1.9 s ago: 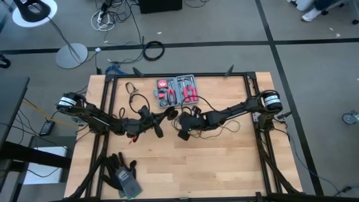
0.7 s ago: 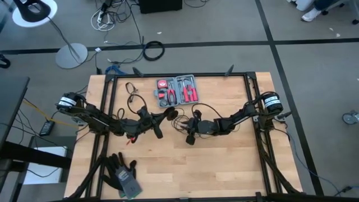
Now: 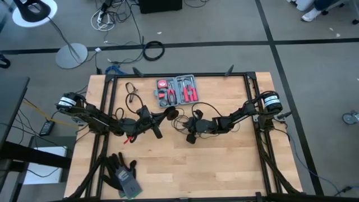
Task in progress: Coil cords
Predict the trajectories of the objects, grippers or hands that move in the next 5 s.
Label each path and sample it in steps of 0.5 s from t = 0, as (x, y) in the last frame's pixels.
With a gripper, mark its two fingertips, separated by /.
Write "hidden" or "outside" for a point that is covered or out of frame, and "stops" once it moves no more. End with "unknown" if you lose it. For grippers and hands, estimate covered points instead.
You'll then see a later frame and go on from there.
black spool: (172, 113) (172, 116) (171, 114) (169, 112) (165, 111) (162, 113) (162, 113) (162, 113) (162, 114) (165, 118) (167, 122)
robot's left gripper: (167, 113)/(167, 113) (167, 115)/(167, 115) (167, 117)/(167, 117) (166, 112)/(166, 112) (161, 111)/(161, 111) (157, 113)/(157, 113) (158, 114)/(158, 114) (158, 114)/(158, 114) (158, 114)/(158, 114) (160, 118)/(160, 118) (163, 122)/(163, 122)
robot's right gripper: (183, 126)/(183, 124) (190, 118)/(190, 118) (187, 110)/(187, 110) (169, 122)/(169, 122) (176, 123)/(176, 123) (178, 130)/(179, 128) (185, 130)/(186, 128) (178, 130)/(179, 125) (181, 127)/(182, 124) (185, 120)/(185, 120) (187, 111)/(187, 111)

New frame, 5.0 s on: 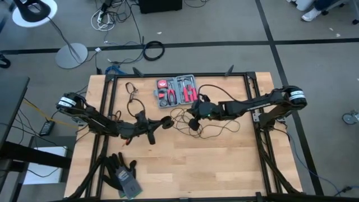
black spool: (167, 122) (171, 118) (174, 114) (171, 116) (169, 117) (167, 118) (167, 118) (167, 118) (168, 119) (169, 122) (173, 116)
robot's left gripper: (163, 122)/(163, 122) (167, 116)/(167, 116) (169, 114)/(169, 114) (162, 118)/(162, 118) (162, 118)/(162, 118) (162, 118)/(162, 118) (163, 118)/(163, 118) (163, 118)/(163, 118) (163, 119)/(163, 119) (165, 122)/(165, 122) (170, 115)/(170, 115)
robot's right gripper: (187, 111)/(187, 111) (174, 118)/(174, 118) (173, 125)/(174, 125) (176, 126)/(176, 125) (181, 122)/(182, 121) (183, 126)/(184, 123) (182, 125)/(183, 121) (181, 126)/(181, 122) (182, 122)/(182, 122) (183, 116)/(183, 116) (179, 116)/(179, 116)

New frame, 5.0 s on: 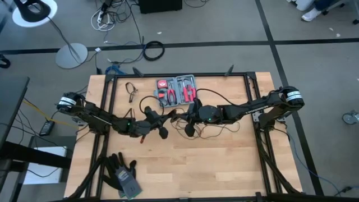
black spool: (173, 116) (178, 111) (175, 113) (167, 117) (167, 116) (167, 117) (168, 119) (169, 122) (171, 122) (171, 116) (172, 113)
robot's left gripper: (170, 115)/(170, 115) (173, 110)/(173, 110) (170, 112)/(170, 112) (162, 117)/(162, 117) (163, 117)/(163, 117) (163, 117)/(163, 117) (164, 119)/(164, 119) (165, 122)/(165, 122) (167, 124)/(167, 124) (167, 113)/(167, 113) (168, 110)/(168, 110)
robot's right gripper: (179, 116)/(179, 116) (175, 122)/(175, 122) (178, 126)/(178, 125) (183, 134)/(184, 132) (181, 128)/(182, 124) (175, 131)/(177, 126) (184, 122)/(184, 122) (188, 112)/(188, 112) (183, 105)/(183, 105) (178, 111)/(178, 111) (170, 112)/(170, 112)

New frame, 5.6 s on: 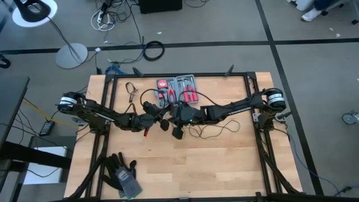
black spool: (173, 109) (173, 112) (171, 125) (171, 124) (171, 122) (171, 121) (171, 120) (172, 121) (172, 124) (173, 120) (173, 117)
robot's left gripper: (168, 109)/(168, 109) (170, 112)/(170, 112) (167, 124)/(167, 124) (166, 123)/(166, 123) (167, 122)/(167, 122) (167, 120)/(167, 120) (167, 120)/(167, 120) (168, 120)/(168, 120) (168, 124)/(168, 124) (169, 119)/(169, 119) (169, 116)/(169, 116)
robot's right gripper: (168, 120)/(168, 120) (177, 121)/(177, 121) (176, 130)/(176, 130) (178, 133)/(179, 130) (186, 133)/(187, 129) (181, 135)/(182, 132) (180, 132)/(181, 130) (182, 128)/(182, 128) (187, 118)/(187, 118) (175, 121)/(175, 121) (171, 129)/(171, 129)

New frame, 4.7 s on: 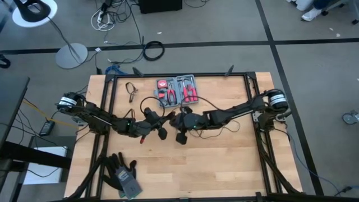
robot's right gripper: (171, 125)/(171, 125) (173, 132)/(173, 131) (178, 138)/(179, 136) (198, 135)/(198, 135) (199, 127)/(200, 126) (185, 133)/(186, 130) (173, 134)/(174, 130) (171, 133)/(172, 130) (172, 130)/(172, 130) (185, 122)/(185, 122) (183, 119)/(183, 119)

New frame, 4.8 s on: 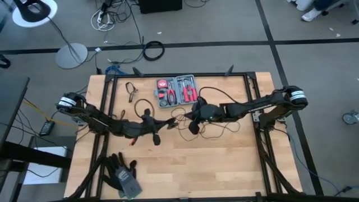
black spool: (172, 123) (176, 115) (184, 114) (175, 114) (171, 114) (172, 114) (172, 114) (173, 115) (174, 116) stops
robot's left gripper: (168, 122)/(168, 122) (173, 114)/(173, 114) (179, 114)/(179, 114) (170, 115)/(170, 115) (167, 114)/(167, 114) (167, 114)/(167, 114) (167, 114)/(167, 114) (169, 114)/(169, 114) (169, 115)/(169, 115) (171, 120)/(171, 120) (171, 123)/(171, 123)
robot's right gripper: (185, 116)/(185, 116) (179, 122)/(179, 122) (179, 126)/(179, 125) (188, 135)/(189, 135) (179, 133)/(180, 132) (172, 139)/(173, 137) (171, 137)/(171, 135) (170, 136)/(171, 134) (172, 134)/(172, 134) (186, 126)/(186, 126) (190, 114)/(190, 114)

